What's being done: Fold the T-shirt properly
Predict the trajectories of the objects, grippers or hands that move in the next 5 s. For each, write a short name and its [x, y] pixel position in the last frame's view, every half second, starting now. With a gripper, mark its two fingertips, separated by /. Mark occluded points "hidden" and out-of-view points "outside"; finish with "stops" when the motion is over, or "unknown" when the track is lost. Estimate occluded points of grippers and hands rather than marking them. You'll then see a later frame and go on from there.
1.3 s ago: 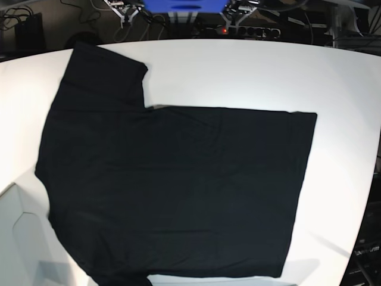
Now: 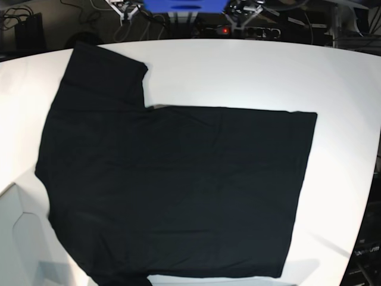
robot's left gripper: [234, 7]/[234, 7] [252, 3]/[252, 3] [270, 12]/[270, 12] [297, 62]/[292, 62] [313, 100]/[294, 101] [332, 110]/[316, 116] [318, 116]/[302, 122] [314, 116]/[310, 117] [312, 114]/[312, 114] stops
robot's right gripper: outside outside outside [91, 38]/[78, 39] [92, 54]/[75, 56] [92, 59]/[75, 60] [91, 61]/[75, 62] [84, 65]/[68, 66] [84, 66]/[67, 67] [75, 70]/[55, 72] [76, 71]/[58, 72]

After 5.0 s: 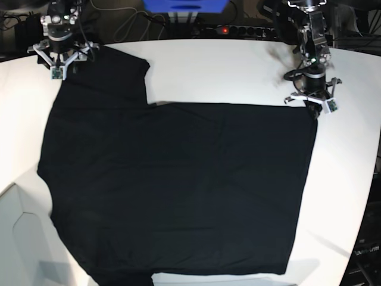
black T-shirt: [166, 176] [166, 175] [167, 174] [167, 172] [170, 167] [172, 161] [176, 155] [179, 149] [183, 149] [186, 157] [187, 174]
robot's left gripper: [313, 111]/[312, 111] [313, 111]/[312, 111] [313, 110]/[312, 110] [312, 106]/[311, 106] [311, 97]/[310, 97] [322, 90]/[322, 91] [321, 78]/[320, 78] [331, 73]/[330, 73] [337, 77]/[336, 77] [341, 102]/[340, 102] [334, 133]/[333, 133]
robot's right gripper: [76, 71]/[58, 72] [87, 73]/[73, 76] [73, 72]/[72, 72] [67, 79]/[66, 79] [66, 70]/[65, 70] [69, 61]/[68, 62] [69, 54]/[68, 54] [70, 48]/[69, 48] [77, 64]/[76, 65] [71, 107]/[70, 107] [60, 154]/[59, 154]

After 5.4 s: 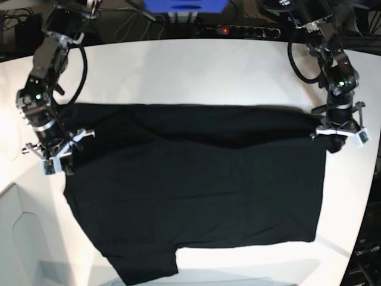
black T-shirt: [187, 179] [188, 181] [188, 185] [188, 186] [188, 186] [188, 186] [188, 186] [188, 186] [188, 186] [186, 180] [181, 171]
robot's left gripper: [340, 145]/[340, 146] [345, 137]/[345, 137] [347, 153]/[347, 153] [341, 156]/[341, 157] [344, 162]/[341, 165] [351, 145]/[336, 160] [349, 136]/[332, 152] [339, 125]/[327, 136] [332, 131]/[331, 132] [333, 129]/[332, 130] [341, 127]/[340, 127]
robot's right gripper: [73, 172]/[72, 172] [91, 186]/[90, 187] [91, 202]/[90, 202] [92, 204]/[91, 205] [95, 202]/[88, 204] [94, 196]/[77, 201] [92, 182]/[74, 187] [78, 164]/[60, 168] [74, 135]/[58, 137] [66, 130]/[63, 131] [45, 123]/[43, 124]

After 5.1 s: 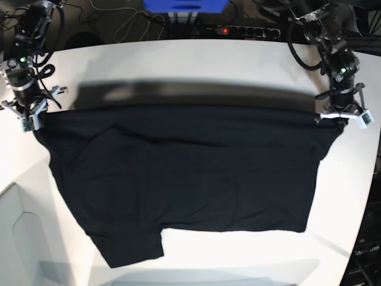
black T-shirt: [181, 172] [180, 195] [177, 175] [177, 147] [176, 134] stops
robot's left gripper: [342, 128]/[341, 129] [350, 161]/[349, 162] [342, 130]/[341, 130] [328, 89]/[327, 90] [326, 75]/[325, 76] [325, 73]/[324, 74] [325, 74]/[324, 74] [337, 72]/[315, 86] [350, 147]/[329, 166] [327, 179]/[304, 192] [315, 196]/[292, 206]
robot's right gripper: [42, 126]/[40, 127] [34, 186]/[31, 187] [42, 130]/[40, 131] [45, 86]/[43, 87] [48, 76]/[45, 77] [42, 71]/[36, 72] [43, 78]/[26, 82] [43, 106]/[26, 110] [71, 189]/[54, 193] [72, 201]/[58, 198] [87, 196]/[72, 194]

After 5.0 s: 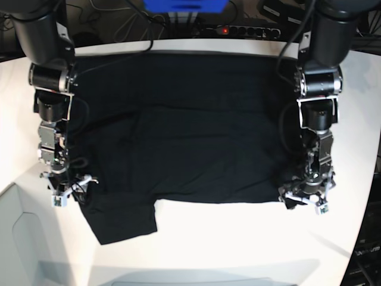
black T-shirt: [175, 132] [175, 132] [175, 132] [175, 131] [175, 131] [178, 126] [180, 115] [179, 107] [178, 102] [177, 98] [177, 96]
robot's left gripper: [315, 196]/[292, 206] [313, 189]/[294, 196] [304, 190]/[303, 191] [303, 191]/[302, 191] [302, 196]/[301, 197] [313, 195]/[312, 196] [328, 172]/[327, 173] [326, 142]/[325, 143] [328, 129]/[328, 129] [327, 123]/[327, 123] [327, 122]/[326, 122]
robot's right gripper: [87, 196]/[72, 194] [89, 196]/[74, 195] [84, 193]/[80, 193] [83, 193]/[81, 193] [80, 200]/[79, 200] [72, 197]/[70, 197] [63, 177]/[61, 177] [66, 154]/[64, 155] [68, 139]/[66, 140] [59, 126]/[57, 126] [61, 116]/[59, 116]

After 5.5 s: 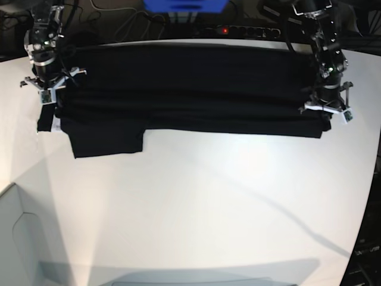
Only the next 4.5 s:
black T-shirt: [176, 93] [176, 94] [176, 94] [177, 94] [177, 93] [179, 92] [180, 90] [181, 89] stops
robot's left gripper: [327, 121]/[326, 121] [329, 116]/[323, 119] [330, 114]/[321, 118] [330, 113]/[321, 118] [330, 113]/[321, 117] [330, 113]/[321, 118] [332, 114]/[323, 119] [332, 114]/[323, 118] [340, 116]/[330, 120] [347, 98]/[338, 103]
robot's right gripper: [62, 106]/[60, 107] [59, 117]/[38, 120] [86, 149]/[66, 154] [93, 150]/[75, 154] [81, 147]/[80, 148] [83, 136]/[82, 136] [86, 84]/[85, 85] [72, 68]/[70, 68] [66, 71]/[64, 72] [66, 78]/[65, 78]

